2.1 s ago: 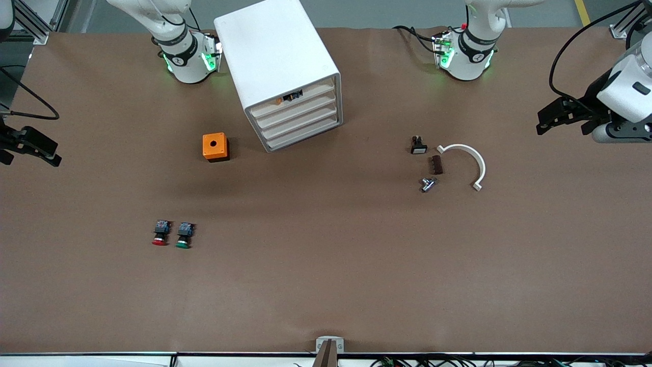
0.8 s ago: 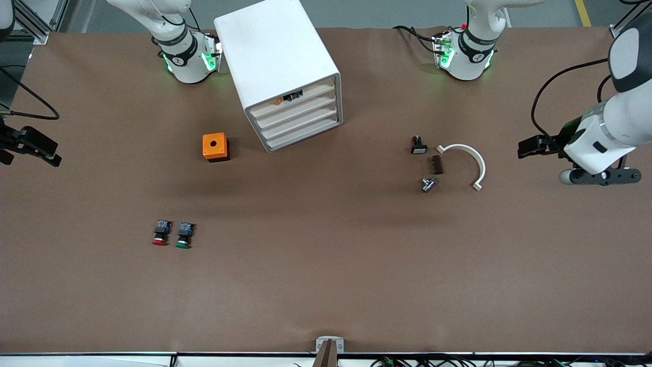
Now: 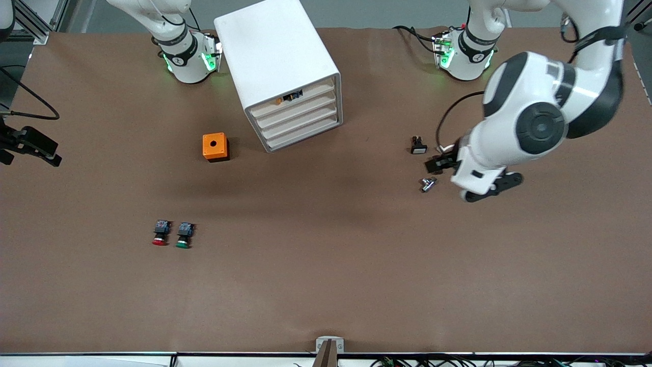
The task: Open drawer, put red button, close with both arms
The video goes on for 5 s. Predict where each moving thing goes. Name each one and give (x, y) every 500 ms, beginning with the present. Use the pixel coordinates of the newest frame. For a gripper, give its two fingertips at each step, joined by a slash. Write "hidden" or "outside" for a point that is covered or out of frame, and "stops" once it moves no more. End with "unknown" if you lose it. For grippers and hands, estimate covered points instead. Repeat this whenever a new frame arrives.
white drawer: (285, 80) (285, 80) (285, 80) (285, 80) (285, 80) (285, 80) (285, 80) (285, 80) (286, 82) (292, 98) (299, 117)
robot's left gripper: (431, 166)/(463, 153) (377, 173)/(398, 149) (350, 165)/(358, 137) (331, 145)/(333, 123) (323, 123)/(324, 110) (320, 115)/(320, 103) (316, 102)/(316, 94) (315, 97)/(315, 93) (315, 98)/(315, 96) (321, 115)/(321, 112) (327, 137)/(327, 134)
robot's right gripper: (13, 161)/(57, 162) (13, 161)/(57, 163) (13, 161)/(58, 163) (14, 161)/(58, 163) (14, 161)/(58, 163) (14, 161)/(58, 163) (18, 162)/(61, 164) (59, 198)/(95, 199) (81, 209)/(115, 210) (107, 224)/(136, 225) (127, 228)/(154, 230)

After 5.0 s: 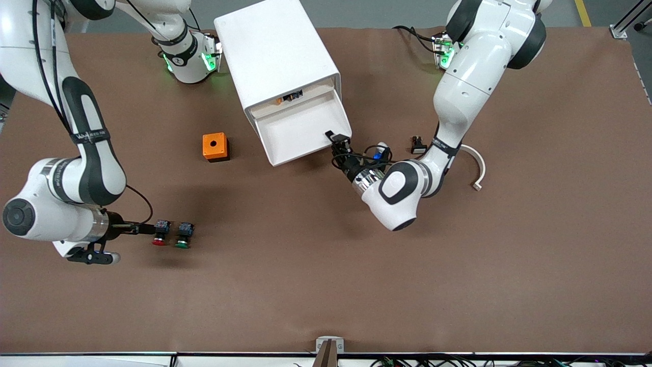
red push button: (161, 232) (161, 232) (160, 232) (162, 231) (170, 228) (197, 211) (235, 187) (271, 166) (303, 154) stops
robot's left gripper: (327, 136)/(327, 132) (331, 147)/(331, 139) (332, 158)/(335, 138) (343, 179)/(352, 154) (350, 193)/(365, 168) (352, 210)/(374, 192) (357, 214)/(385, 202) (360, 215)/(389, 204) (361, 215)/(390, 204) (360, 214)/(389, 203) (351, 213)/(380, 203)
robot's right gripper: (126, 228)/(153, 230) (142, 227)/(166, 229) (150, 225)/(169, 227) (156, 225)/(166, 226) (166, 219)/(177, 222) (187, 201)/(197, 207) (222, 173)/(231, 182) (282, 150)/(290, 160) (307, 144)/(313, 154) (302, 144)/(311, 161) (249, 165)/(264, 190)

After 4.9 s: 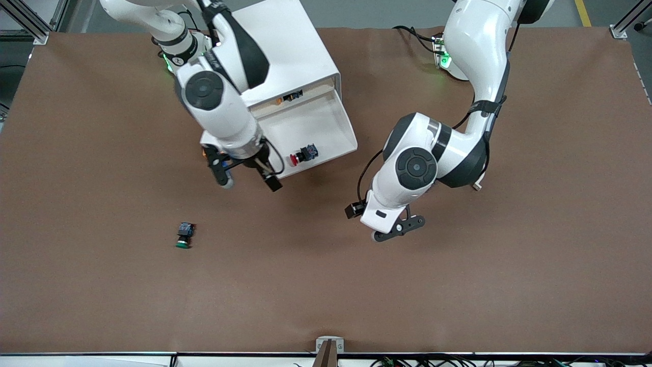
red push button: (304, 155) (304, 155) (304, 155) (303, 153) (300, 144) (295, 132) (290, 119) hidden hidden (286, 110) (286, 110)
white drawer: (304, 127) (304, 127) (304, 127) (302, 125) (299, 116) (294, 103) (289, 90) (286, 82) stops
robot's left gripper: (355, 214)/(383, 203) (333, 201)/(362, 192) (315, 183)/(344, 176) (310, 172)/(338, 166) (306, 160)/(332, 152) (295, 150)/(321, 140) (285, 139)/(310, 127) (280, 129)/(304, 117) (280, 127)/(304, 115) (285, 140)/(309, 127) (314, 167)/(342, 152)
robot's right gripper: (265, 160)/(279, 185) (179, 182)/(201, 203) (105, 192)/(135, 201) (50, 188)/(88, 188) (35, 172)/(76, 172) (25, 160)/(69, 160) stops

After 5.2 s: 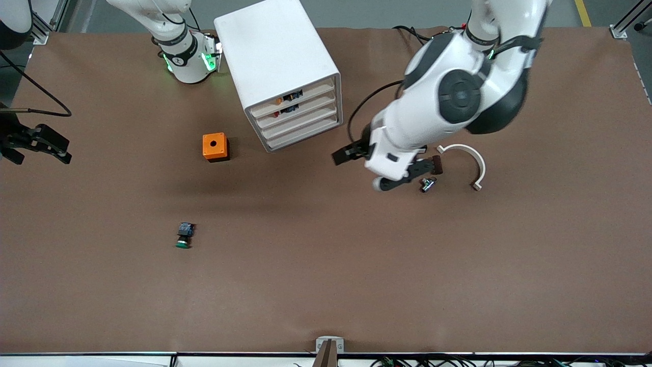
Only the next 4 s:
robot's left gripper: (336, 160)/(367, 147) (422, 144)/(459, 138) (515, 118)/(553, 119) (532, 124)/(570, 125) (537, 124)/(575, 125) (543, 125)/(582, 126) (545, 119)/(586, 121) (540, 119)/(580, 121) (540, 121)/(580, 122)

